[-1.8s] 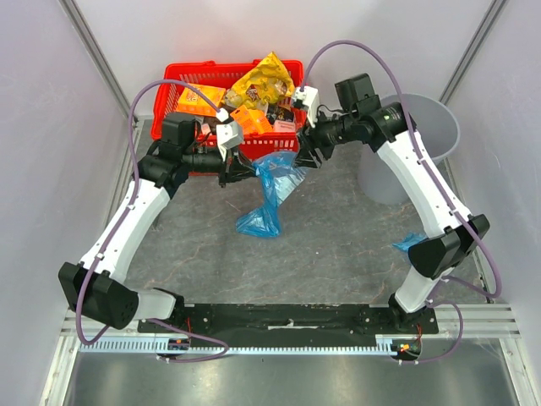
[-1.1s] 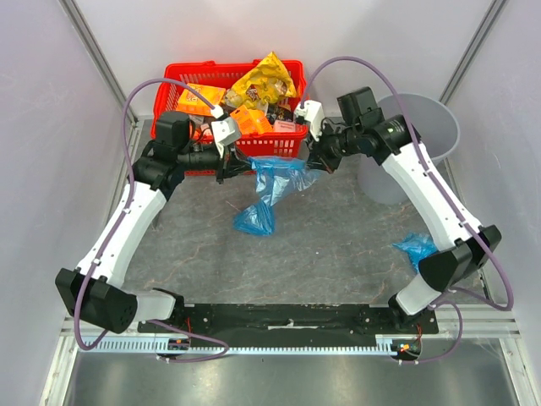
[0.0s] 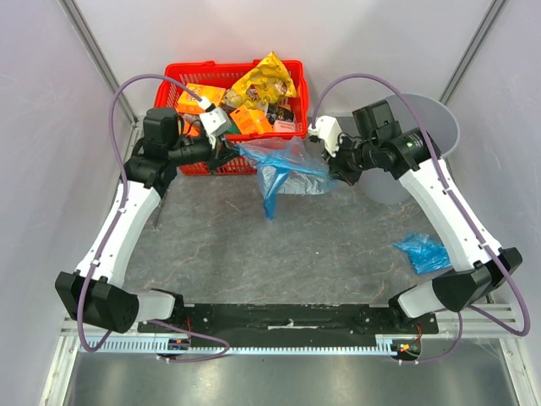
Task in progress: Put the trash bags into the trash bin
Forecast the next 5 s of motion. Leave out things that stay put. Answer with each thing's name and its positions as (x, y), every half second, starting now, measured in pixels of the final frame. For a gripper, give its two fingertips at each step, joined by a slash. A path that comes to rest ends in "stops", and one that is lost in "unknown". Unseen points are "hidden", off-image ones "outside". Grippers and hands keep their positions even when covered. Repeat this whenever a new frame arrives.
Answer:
blue plastic trash bag: (287, 172) (290, 165) (266, 185) (274, 186) (283, 186) (294, 186) (302, 171) (305, 159) (299, 154) (289, 155) (286, 153)
robot's left gripper: (243, 152)/(243, 152) (234, 141)/(234, 141) (245, 147)/(245, 147) (262, 157)/(262, 157) (266, 160)/(266, 160) (263, 154)/(267, 164) (261, 149)/(268, 164) (248, 139)/(261, 160) (264, 137)/(278, 151) (263, 131)/(263, 131) (258, 122)/(258, 122)
robot's right gripper: (329, 176)/(329, 176) (341, 179)/(341, 179) (324, 180)/(331, 160) (290, 181)/(296, 158) (282, 169)/(282, 169) (292, 158)/(292, 158) (297, 149)/(297, 149) (301, 131)/(301, 131) (297, 129)/(297, 129) (303, 132)/(303, 132) (316, 130)/(316, 130)

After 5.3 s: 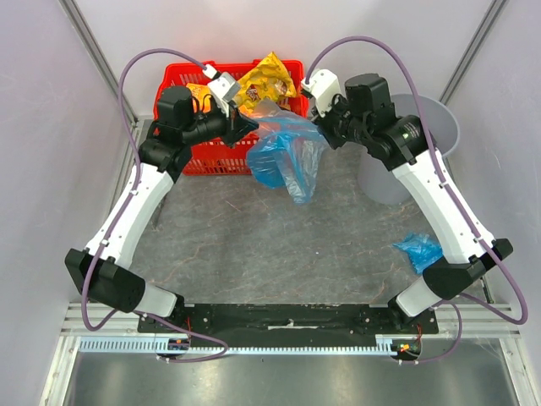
blue plastic trash bag: (287, 151) (286, 159) (277, 159) (291, 165) (287, 170) (288, 180) (289, 185) (290, 185) (292, 183) stops
robot's left gripper: (257, 124)/(257, 124) (255, 126)/(255, 126) (249, 116)/(255, 123) (240, 106)/(256, 128) (270, 134)/(275, 164) (291, 146)/(291, 173) (291, 144)/(292, 167) (290, 150)/(291, 163) (293, 155)/(293, 155) (288, 154)/(288, 154) (286, 151)/(286, 151)
robot's right gripper: (321, 128)/(321, 128) (312, 139)/(312, 139) (300, 144)/(300, 144) (295, 135)/(295, 135) (291, 139)/(291, 139) (289, 149)/(289, 149) (290, 151)/(290, 151) (291, 151)/(291, 151) (295, 149)/(295, 149) (302, 147)/(307, 137) (304, 155)/(311, 139)

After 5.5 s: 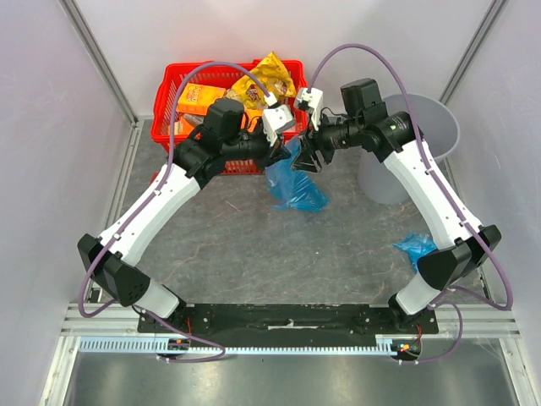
blue plastic trash bag: (294, 179) (295, 182) (297, 180) (308, 181) (312, 183) (312, 182) (311, 182) (310, 184) (309, 186) (312, 186) (317, 185)
robot's left gripper: (291, 155)/(291, 155) (292, 155)/(292, 155) (285, 154)/(285, 154) (279, 152)/(279, 152) (290, 166)/(292, 184) (296, 170)/(297, 189) (295, 161)/(300, 184) (296, 147)/(302, 171) (301, 148)/(306, 172) (307, 160)/(308, 164) (301, 164)/(301, 164)
robot's right gripper: (291, 167)/(297, 151) (292, 158)/(292, 158) (303, 160)/(303, 160) (313, 162)/(313, 162) (313, 162)/(313, 162) (312, 163)/(312, 163) (312, 163)/(312, 163) (312, 164)/(312, 164) (312, 167)/(312, 167) (311, 170)/(311, 170) (319, 165)/(319, 165)

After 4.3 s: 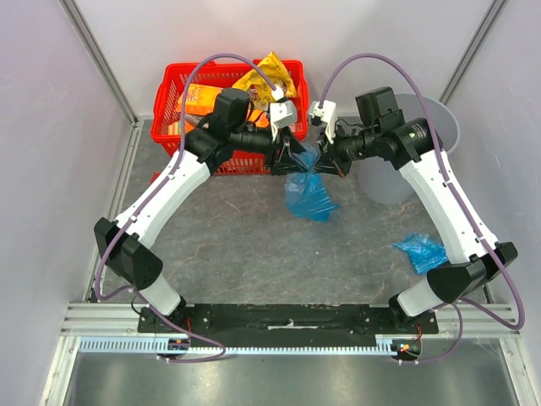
blue plastic trash bag: (309, 187) (315, 185) (321, 184) (323, 185) (320, 187) (319, 186) (317, 185) (312, 181) (305, 176) (300, 174) (295, 169)
robot's left gripper: (306, 153)/(308, 169) (306, 163)/(306, 163) (286, 156)/(286, 156) (288, 156)/(290, 166) (298, 163)/(299, 176) (301, 163)/(307, 173) (305, 163)/(310, 168) (307, 163)/(307, 163) (296, 150)/(296, 150) (278, 143)/(278, 143) (263, 138)/(263, 138)
robot's right gripper: (311, 170)/(311, 170) (314, 168)/(314, 168) (326, 162)/(326, 162) (324, 165)/(324, 165) (321, 166)/(321, 166) (320, 163)/(320, 163) (318, 162)/(318, 162) (319, 167)/(319, 167) (322, 168)/(322, 168) (329, 173)/(329, 173) (336, 171)/(336, 171)

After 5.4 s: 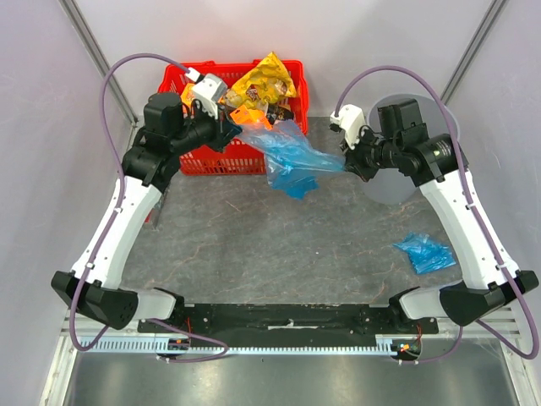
blue plastic trash bag: (292, 158) (303, 158) (300, 157) (285, 157) (270, 158) (255, 159) (277, 169) (282, 173) (277, 175) (279, 174) (290, 165)
robot's left gripper: (241, 128)/(241, 128) (227, 125)/(227, 125) (224, 133)/(224, 133) (243, 128)/(243, 128) (255, 131)/(255, 131) (257, 126)/(257, 126) (267, 133)/(267, 133) (269, 135)/(269, 135) (274, 143)/(274, 143) (276, 148)/(276, 148) (256, 140)/(256, 140)
robot's right gripper: (344, 167)/(344, 167) (353, 162)/(353, 162) (353, 162)/(353, 162) (333, 176)/(338, 168) (321, 174)/(327, 160) (324, 170)/(332, 156) (278, 161)/(285, 144) (277, 154)/(285, 140) (284, 155)/(292, 145) (285, 157)/(287, 154) (309, 144)/(309, 144)

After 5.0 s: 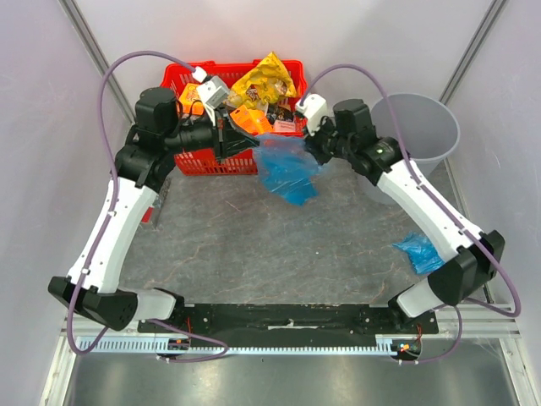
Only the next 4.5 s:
blue plastic trash bag: (288, 167) (301, 150) (299, 153) (298, 151) (298, 146) (287, 145) (260, 152) (245, 162) (242, 169) (225, 161)
grey trash bin: (407, 148) (407, 148) (407, 148) (407, 148) (407, 148) (407, 148) (407, 148) (407, 148) (401, 153) (360, 168)
robot's left gripper: (259, 141)/(259, 141) (245, 134)/(245, 134) (243, 121)/(243, 121) (240, 113)/(240, 113) (233, 105)/(233, 105) (230, 104)/(230, 104) (231, 107)/(231, 107) (225, 113)/(225, 113) (219, 116)/(219, 116) (204, 109)/(204, 109)
robot's right gripper: (306, 146)/(306, 146) (328, 134)/(328, 134) (339, 136)/(339, 136) (343, 143)/(343, 143) (348, 142)/(348, 142) (355, 143)/(355, 142) (354, 143)/(373, 128) (369, 153)/(388, 138) (377, 160)/(378, 159) (354, 179)/(354, 178)

